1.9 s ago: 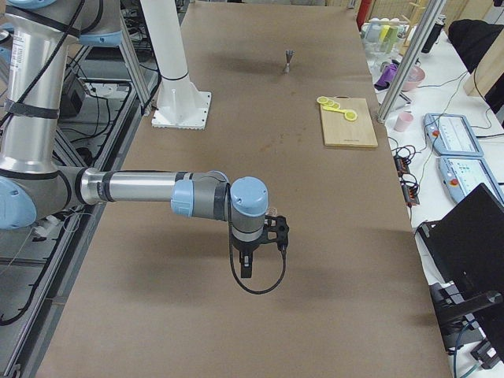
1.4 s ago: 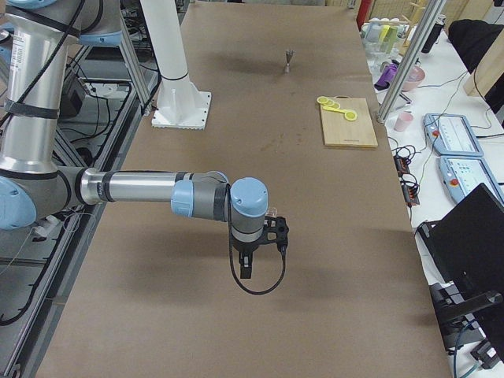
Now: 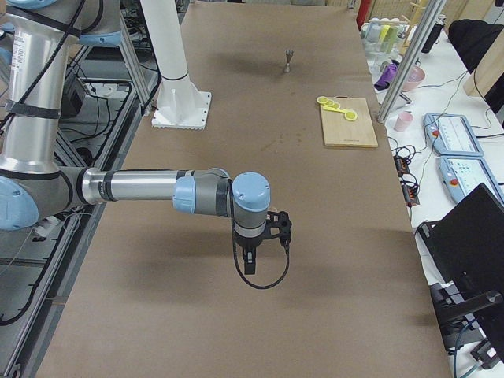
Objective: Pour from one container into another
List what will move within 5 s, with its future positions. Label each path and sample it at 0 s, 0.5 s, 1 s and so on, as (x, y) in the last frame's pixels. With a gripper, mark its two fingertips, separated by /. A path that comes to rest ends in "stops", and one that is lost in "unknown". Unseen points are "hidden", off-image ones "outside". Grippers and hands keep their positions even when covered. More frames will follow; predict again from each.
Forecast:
robot's left gripper: outside outside outside outside/(305, 5) (309, 7)/(311, 11) (311, 20)/(314, 23) (311, 30)/(314, 34) (308, 34)/(311, 40) (301, 31)/(303, 39) (299, 27)/(301, 34) (296, 29)/(298, 37)
robot's right gripper: (248, 241)/(249, 269) (248, 242)/(249, 270) (248, 241)/(250, 269) (248, 241)/(249, 269) (249, 241)/(251, 269) (253, 239)/(255, 267) (255, 238)/(262, 265) (255, 232)/(262, 259) (259, 237)/(269, 264) (261, 232)/(274, 256) (268, 219)/(283, 240)

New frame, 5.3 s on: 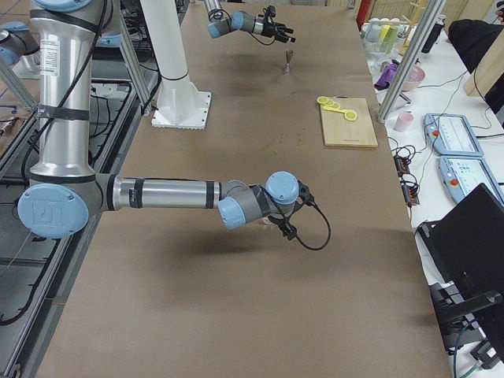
robot's left gripper: (295, 32)/(297, 40) (294, 38)/(296, 46) (294, 44)/(296, 52) (294, 48)/(296, 56) (294, 51)/(297, 60) (294, 53)/(297, 62) (294, 55)/(297, 63) (292, 56)/(295, 65) (291, 57)/(294, 65) (292, 57)/(294, 66) (294, 60)/(295, 63)
robot's right gripper: (270, 214)/(286, 234) (267, 212)/(285, 230) (262, 212)/(279, 230) (261, 209)/(277, 227) (263, 207)/(278, 224) (264, 209)/(279, 225) (264, 207)/(279, 223) (265, 208)/(279, 223) (265, 209)/(281, 224) stops

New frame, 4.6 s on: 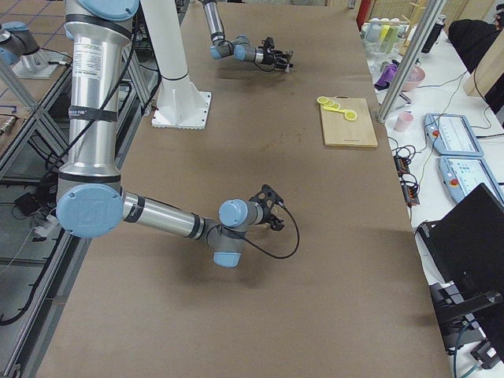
metal jigger: (288, 61) (288, 61) (288, 61) (288, 60) (289, 59) (289, 58) (289, 59) (289, 59) (286, 65) (284, 70) (284, 73)
small clear glass cup: (270, 216) (271, 216) (271, 216) (272, 216) (272, 215) (272, 215) (272, 214) (273, 213) (285, 192) (295, 171) (297, 150)
robot's left gripper: (292, 57)/(294, 66) (294, 60)/(295, 63) (294, 60)/(295, 63) (295, 60)/(295, 63) (295, 59)/(295, 61) (296, 58)/(296, 60) (296, 58)/(296, 60) (295, 62)/(295, 64) (292, 68)/(291, 71) (288, 76)/(286, 79) (289, 81)/(286, 84)
robot's right gripper: (267, 206)/(282, 222) (269, 208)/(284, 223) (269, 208)/(284, 224) (269, 209)/(284, 224) (269, 208)/(283, 222) (271, 210)/(281, 221) (272, 211)/(280, 219) (272, 208)/(280, 215) (282, 191)/(292, 197) (295, 168)/(305, 173) (293, 153)/(303, 156)

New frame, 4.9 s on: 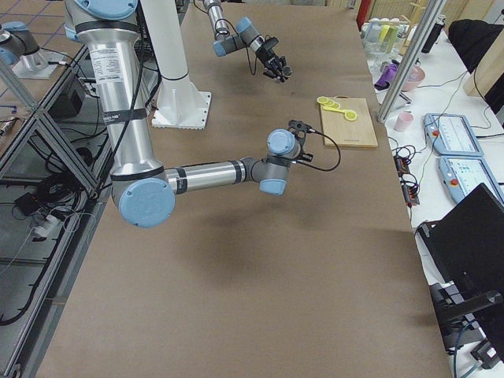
metal jigger: (284, 73) hidden hidden hidden hidden hidden (285, 103) stops
small clear glass cup: (298, 154) (297, 140) (296, 126) (295, 115) (293, 108) (291, 104) (288, 102) (285, 102) stops
robot's left gripper: (289, 80)/(286, 82) (293, 86)/(289, 88) (298, 95)/(294, 96) (300, 101)/(296, 102) (294, 106)/(290, 106) (290, 110)/(286, 110) stops
robot's right gripper: (295, 155)/(305, 159) (291, 148)/(302, 151) (291, 129)/(302, 131) (291, 116)/(301, 119) (289, 110)/(300, 113) (288, 107)/(298, 109) (283, 106)/(293, 109) (278, 107)/(288, 109) stops

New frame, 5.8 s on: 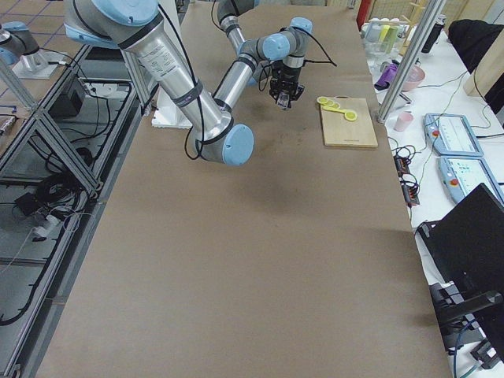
metal jigger: (285, 102) (285, 102) (284, 101) (284, 100) (283, 99) (283, 98) (283, 98) hidden hidden hidden (286, 60)
small clear glass cup: (283, 99) (283, 97) (283, 96) (283, 95) (284, 96) (284, 97) (284, 98) (282, 110) (280, 127) (279, 153) (278, 178)
robot's left gripper: (291, 109)/(286, 109) (290, 108)/(286, 109) (289, 107)/(285, 108) (289, 106)/(284, 107) (289, 106)/(285, 107) (289, 106)/(284, 107) (288, 106)/(284, 107) (288, 106)/(284, 107) (286, 98)/(282, 99) (288, 84)/(284, 85) (292, 66)/(289, 67)
robot's right gripper: (277, 105)/(287, 107) (277, 103)/(287, 106) (277, 102)/(287, 105) (277, 101)/(288, 104) (280, 101)/(290, 103) (279, 102)/(289, 104) (278, 103)/(289, 105) (277, 113)/(288, 114) (275, 132)/(286, 134) (274, 155)/(285, 157) (274, 180)/(286, 183)

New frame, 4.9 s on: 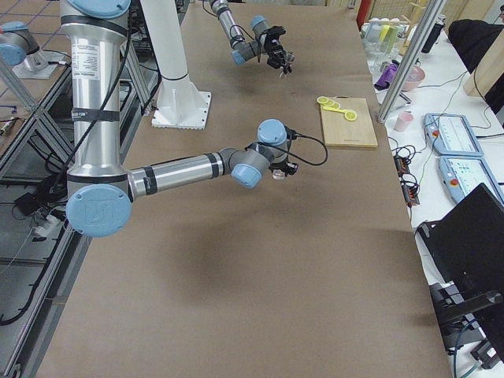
metal jigger: (286, 65) (286, 48) (289, 37) (291, 34) (294, 33) (294, 32) (294, 31) (294, 31) (293, 32) stops
small clear glass cup: (279, 172) (275, 194) (272, 207) (269, 219) hidden hidden hidden hidden hidden hidden hidden
robot's left gripper: (292, 71)/(288, 73) (292, 54)/(289, 55) (295, 40)/(293, 42) (298, 37)/(297, 39) (300, 35)/(300, 37) (301, 32)/(301, 35) (300, 31)/(301, 33) (299, 30)/(301, 32) (298, 30)/(300, 32) stops
robot's right gripper: (275, 173)/(286, 176) (272, 193)/(284, 196) (268, 204)/(280, 207) (265, 214)/(277, 217) (264, 222)/(275, 226) (267, 225)/(278, 229) (270, 225)/(280, 230) (273, 222)/(283, 227) stops

